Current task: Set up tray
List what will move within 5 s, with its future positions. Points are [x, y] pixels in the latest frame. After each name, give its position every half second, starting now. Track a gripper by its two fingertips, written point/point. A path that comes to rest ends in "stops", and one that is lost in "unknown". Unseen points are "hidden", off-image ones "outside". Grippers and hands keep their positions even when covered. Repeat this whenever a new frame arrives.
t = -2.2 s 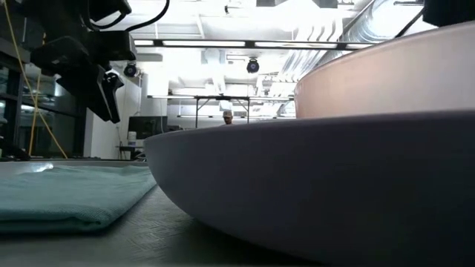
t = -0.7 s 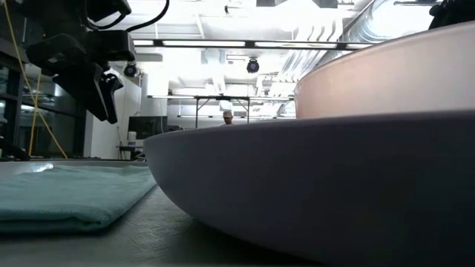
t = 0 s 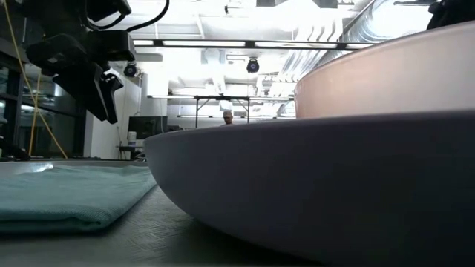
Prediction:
robot's left gripper: [116, 123]/[105, 120] [116, 123]/[105, 120] [119, 121]/[109, 117] [119, 120]/[108, 115] [123, 117]/[111, 110] [129, 111]/[118, 103] [133, 108]/[122, 99] [158, 69]/[149, 57] [183, 10]/outside outside outside
robot's right gripper: outside outside outside outside [434, 43]/[434, 43] outside outside outside [116, 36]/[116, 36] [91, 94]/[91, 94] [92, 107]/[92, 107]

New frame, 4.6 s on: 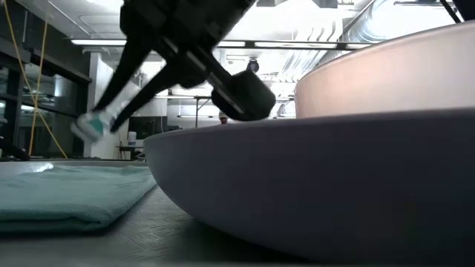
teal and white wrapped utensil packet: [99, 119] [93, 118] [80, 125] [68, 141] [61, 168] [56, 188] stops
robot's left gripper: outside outside outside outside outside outside outside [139, 20]/[135, 16] [142, 84]/[140, 69] [100, 120]/[92, 102] [66, 149]/[61, 136]
robot's right gripper: [92, 107]/[92, 107] [89, 105]/[89, 105] [66, 110]/[66, 110] [58, 105]/[70, 114] [44, 92]/[66, 110] [64, 69]/[66, 71] [189, 60]/[189, 60] [282, 46]/[282, 46] [343, 46]/[343, 46] [365, 60]/[365, 60] [363, 64]/[363, 64]

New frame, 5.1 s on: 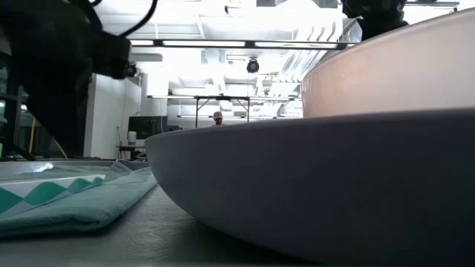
teal and white wrapped utensil packet: [56, 188] [56, 188] [60, 186] [65, 182] stops
robot's left gripper: [72, 154]/[71, 141] [72, 179]/[78, 174] [87, 179]/[82, 180] [112, 164]/[103, 163] [132, 145]/[130, 137] [139, 139]/[138, 136] [149, 132]/[149, 132] [150, 139]/[150, 139] [134, 162]/[134, 162] [130, 159]/[130, 159] [187, 101]/[189, 101]
robot's right gripper: [362, 64]/[362, 64] [360, 63]/[360, 63] [360, 63]/[360, 63] [360, 63]/[360, 63] [360, 63]/[360, 63] [360, 63]/[360, 63] [359, 63]/[359, 63] [357, 62]/[357, 62] [357, 62]/[357, 62] [357, 62]/[357, 62] [323, 56]/[323, 56]

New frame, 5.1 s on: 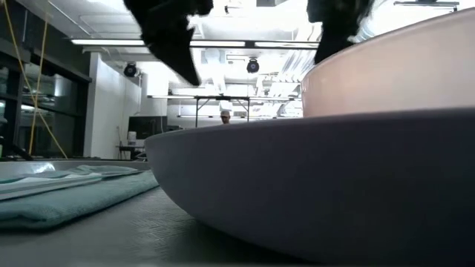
robot's left gripper: [196, 86]/[198, 86] [152, 59]/[154, 57] [152, 51]/[154, 49] [140, 46]/[139, 43] [118, 37]/[116, 34] [109, 39]/[106, 35] stops
robot's right gripper: [316, 63]/[316, 63] [286, 89]/[286, 89] [266, 128]/[266, 128] [235, 134]/[236, 138] [232, 155]/[237, 159] [232, 177]/[235, 178] [232, 188]/[235, 188] [231, 208]/[234, 208] [231, 208]/[231, 208] [238, 171]/[238, 171] [234, 130]/[234, 130]

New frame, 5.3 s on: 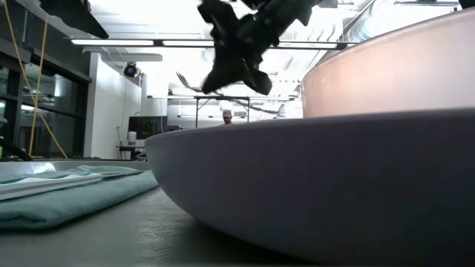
metal fork: [224, 97] [197, 53] [146, 47] [107, 70] [107, 92] [106, 115] [118, 135] [123, 138] [117, 140] [106, 163] [96, 187]
robot's left gripper: [109, 39]/[106, 37] [108, 39]/[105, 36] [107, 40]/[104, 37] [98, 37]/[94, 33] [96, 33]/[91, 28] stops
robot's right gripper: [202, 89]/[202, 89] [176, 45]/[176, 46] [145, 43]/[145, 43] [100, 63]/[100, 63] [132, 80]/[132, 80] [132, 110]/[132, 110] [134, 142]/[134, 142] [137, 144]/[137, 144] [125, 149]/[125, 149] [121, 167]/[122, 167] [111, 161]/[113, 163]

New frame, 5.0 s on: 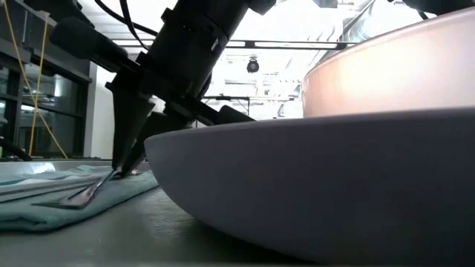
robot's left gripper: [95, 31]/[90, 26] [95, 31]/[89, 26] [95, 31]/[89, 26] [95, 31]/[89, 26] [94, 30]/[88, 25] [94, 30]/[88, 25] [95, 30]/[89, 26] [99, 33]/[95, 30] [100, 33]/[98, 30] [104, 44]/[105, 39] [83, 111]/[87, 106]
robot's right gripper: [112, 162]/[114, 164] [122, 168]/[124, 169] [126, 170]/[130, 172] [120, 165]/[134, 173] [112, 160]/[127, 168] [139, 144]/[154, 151] [167, 58]/[176, 64] [228, 12]/[229, 12] outside outside outside

